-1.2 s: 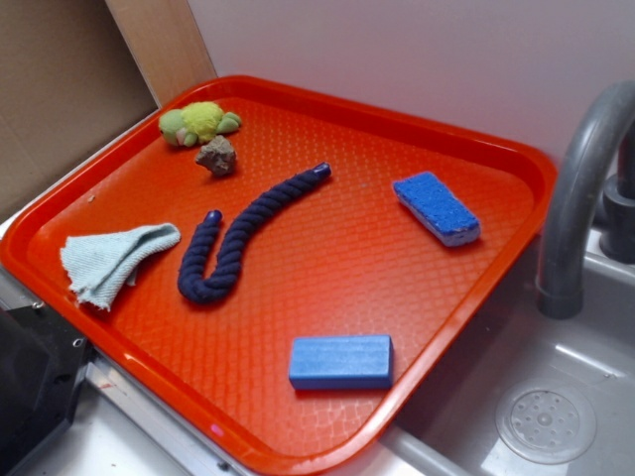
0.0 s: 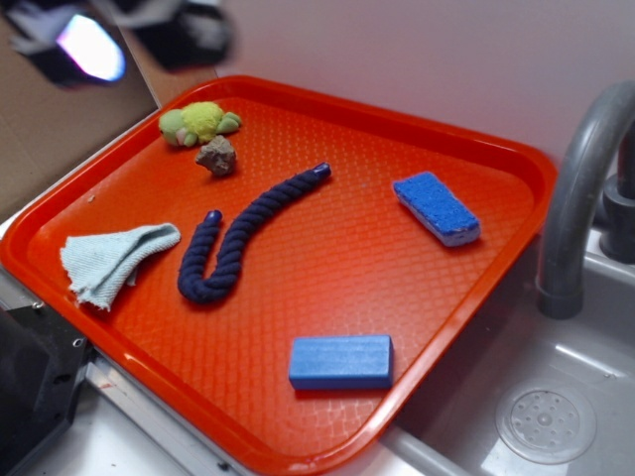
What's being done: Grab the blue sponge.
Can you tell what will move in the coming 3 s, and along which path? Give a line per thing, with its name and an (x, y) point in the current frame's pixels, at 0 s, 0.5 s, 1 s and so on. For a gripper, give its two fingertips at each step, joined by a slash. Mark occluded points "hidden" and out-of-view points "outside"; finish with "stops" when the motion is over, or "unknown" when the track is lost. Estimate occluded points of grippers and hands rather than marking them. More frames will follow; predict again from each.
blue sponge: (437, 208) (437, 208) (437, 208) (437, 208) (435, 209) (390, 178) (346, 147)
robot's right gripper: (127, 79)/(210, 65) (313, 134)/(416, 107) (402, 186)/(501, 166) (407, 203)/(495, 183) (409, 223)/(481, 206) (395, 216)/(454, 212) (304, 82)/(359, 91)

